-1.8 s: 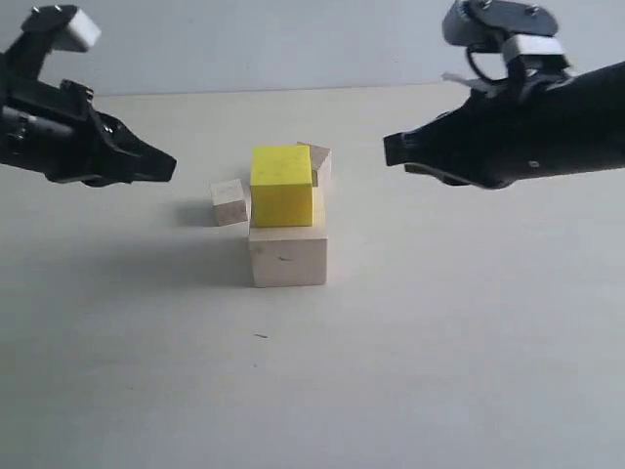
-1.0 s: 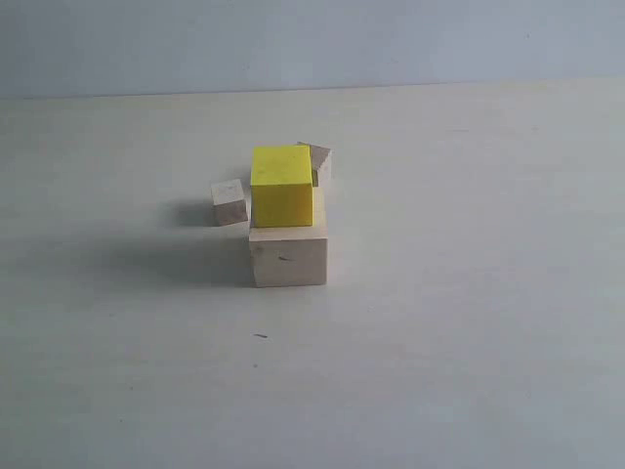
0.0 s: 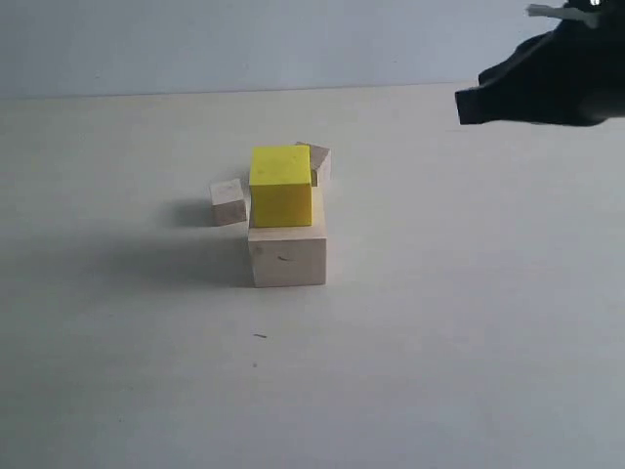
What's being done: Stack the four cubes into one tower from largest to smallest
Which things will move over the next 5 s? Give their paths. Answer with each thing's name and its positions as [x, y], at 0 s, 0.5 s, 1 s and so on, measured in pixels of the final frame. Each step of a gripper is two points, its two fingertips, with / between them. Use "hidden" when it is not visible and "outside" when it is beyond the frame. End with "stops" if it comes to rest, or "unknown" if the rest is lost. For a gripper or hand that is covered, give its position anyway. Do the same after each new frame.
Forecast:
medium wooden cube: [311, 167] [311, 167] [311, 167] [311, 167] [311, 167] [311, 167] [311, 167] [317, 157] [358, 81] [326, 44] [294, 67]
robot's right gripper: [479, 83]/[479, 83] outside [384, 50]/[384, 50] [341, 100]/[355, 89] [316, 143]/[333, 121] [304, 168]/[318, 145] [305, 173]/[319, 151] [314, 173]/[327, 153] [341, 116]/[355, 92] outside [289, 69]/[302, 35]

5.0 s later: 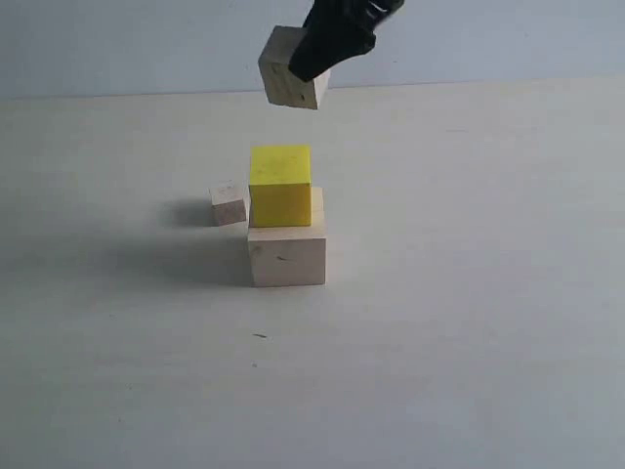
medium wooden cube: [294, 67] [280, 72] [279, 75] [294, 76] [310, 77] [296, 96] [285, 91] [290, 104] [293, 124] [287, 129] [282, 136]
robot's right gripper: [289, 69]/[302, 35] [274, 59]/[281, 19] [264, 76]/[269, 37] [267, 42]/[294, 20] [250, 50]/[303, 44] [253, 89]/[316, 87] [252, 74]/[316, 71] [250, 101]/[316, 106] [233, 119]/[300, 120] [233, 113]/[300, 114] [238, 134]/[301, 134]

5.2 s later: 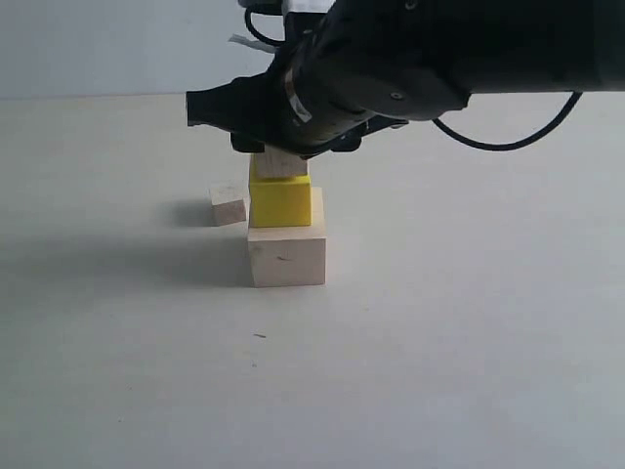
robot's right gripper: [237, 134]/[300, 135] [238, 138]/[301, 139] [237, 138]/[300, 140] [237, 138]/[300, 140] [238, 140]/[301, 142] [237, 142]/[307, 145] [234, 147]/[304, 153] [234, 149]/[304, 157] [233, 141]/[304, 151] [231, 145]/[302, 155] [229, 149]/[301, 158]

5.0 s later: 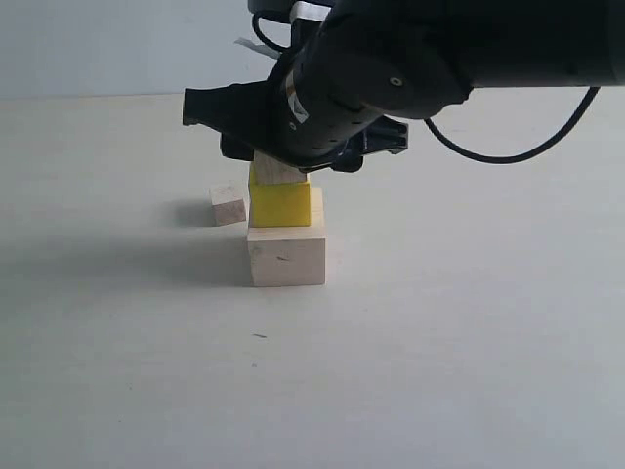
robot's left gripper: outside outside outside outside outside outside outside [16, 234]/[22, 239] [63, 142]/[102, 197] [96, 128]/[132, 179] [89, 79]/[133, 129]
robot's right gripper: [229, 149]/[301, 158] [229, 150]/[301, 158] [227, 154]/[299, 162] [237, 153]/[309, 159] [280, 89]/[331, 89] [398, 128]/[399, 128] [570, 84]/[570, 84] outside outside [604, 94]/[605, 94] [599, 72]/[600, 72]

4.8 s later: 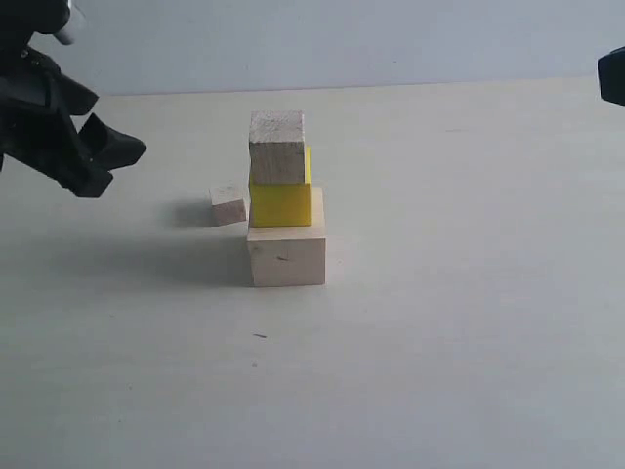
small wooden cube: [228, 202] [228, 202] [228, 202] [228, 202] [228, 202] [228, 202] [228, 202] [228, 202] [228, 202] [228, 202] [219, 176]
robot's left gripper: [99, 106]/[144, 157] [150, 131]/[156, 175] [180, 134]/[183, 178] [181, 128]/[187, 172] [198, 143]/[204, 187] [210, 164]/[217, 204] [215, 170]/[222, 210] [218, 166]/[225, 207] [219, 166]/[225, 206] [221, 180]/[228, 219] [211, 169]/[216, 196]
robot's right gripper: [600, 77]/[600, 77] [591, 40]/[592, 40] [590, 42]/[591, 41] [590, 42]/[591, 41] [590, 42]/[591, 41] [590, 42]/[591, 41] [590, 42]/[591, 41] [590, 42]/[590, 42] [590, 42]/[590, 42] [590, 42]/[590, 42] [586, 47]/[586, 47]

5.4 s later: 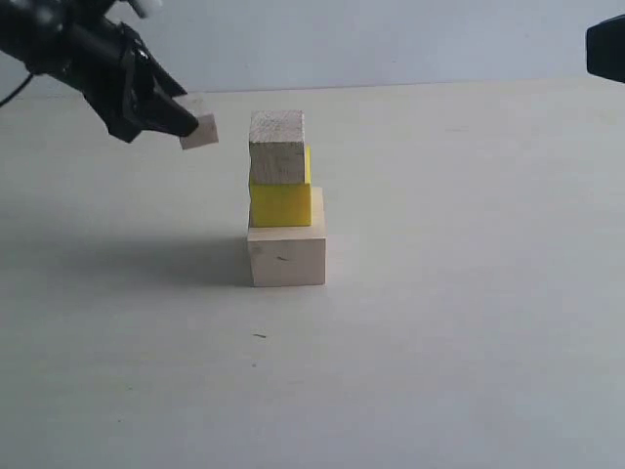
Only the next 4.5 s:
small wooden cube: [196, 121] [201, 40] [232, 58] [260, 79] [272, 93] [275, 86] [267, 91] [274, 93] [276, 98] [277, 102]
robot's left gripper: [186, 102]/[195, 132] [190, 17]/[201, 53] [238, 21]/[247, 59] [262, 59]/[267, 97] [261, 75]/[263, 115] [278, 53]/[282, 91] [261, 69]/[266, 104] [268, 72]/[273, 107] [271, 81]/[273, 116] [274, 80]/[275, 116]
robot's right gripper: [586, 47]/[586, 47] [586, 47]/[586, 47] [580, 55]/[581, 55] stops

